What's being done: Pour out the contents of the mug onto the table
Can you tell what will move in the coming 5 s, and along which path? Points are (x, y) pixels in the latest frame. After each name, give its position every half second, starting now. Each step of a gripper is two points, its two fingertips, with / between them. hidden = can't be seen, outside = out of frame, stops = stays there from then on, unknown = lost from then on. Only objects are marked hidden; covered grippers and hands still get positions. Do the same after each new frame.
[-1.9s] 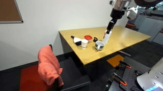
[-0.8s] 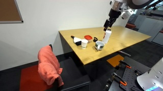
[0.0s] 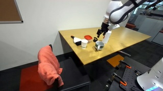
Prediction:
white and green mug: (100, 46) (100, 46) (100, 46) (100, 46) (99, 46) (99, 46) (98, 45) (97, 46) (96, 48) (95, 48) (94, 47)
gripper: (103, 35)/(98, 37) (101, 37)/(96, 39) (100, 38)/(94, 39) (98, 40)/(92, 41) (97, 43)/(92, 43) (96, 44)/(93, 45) (95, 44)/(94, 45) (93, 45)/(93, 45) (93, 47)/(92, 47) (92, 46)/(92, 46) (92, 45)/(92, 44)

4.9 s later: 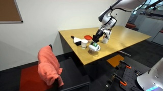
white and green mug: (94, 47) (94, 48) (93, 48) (92, 47) (91, 45) (91, 44) (91, 43) (91, 42) (91, 42) (90, 40) (90, 39)
green and white wrapped candy: hidden hidden hidden hidden hidden hidden hidden (94, 50) (99, 52) stops
gripper: (92, 45)/(92, 45) (92, 46)/(92, 45) (92, 46)/(92, 45) (91, 44)/(91, 43) (91, 42)/(91, 41) (91, 41)/(91, 40) (91, 40)/(91, 39) (91, 39)/(92, 38) (91, 38)/(91, 37) (91, 37)/(92, 36) (92, 35)/(92, 35)

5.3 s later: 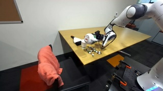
white and green mug: (90, 39) (91, 39) (92, 40) (93, 40) (94, 41) (95, 41) (96, 42) (97, 42) (96, 43) stops
gripper: (92, 35)/(92, 34) (92, 35)/(92, 35) (91, 36)/(91, 36) (92, 38)/(92, 38) (93, 39)/(92, 38) (93, 39)/(93, 39) (95, 39)/(94, 39) (95, 41)/(94, 41) (94, 41)/(94, 41) (94, 41)/(93, 41) (94, 40)/(92, 40)

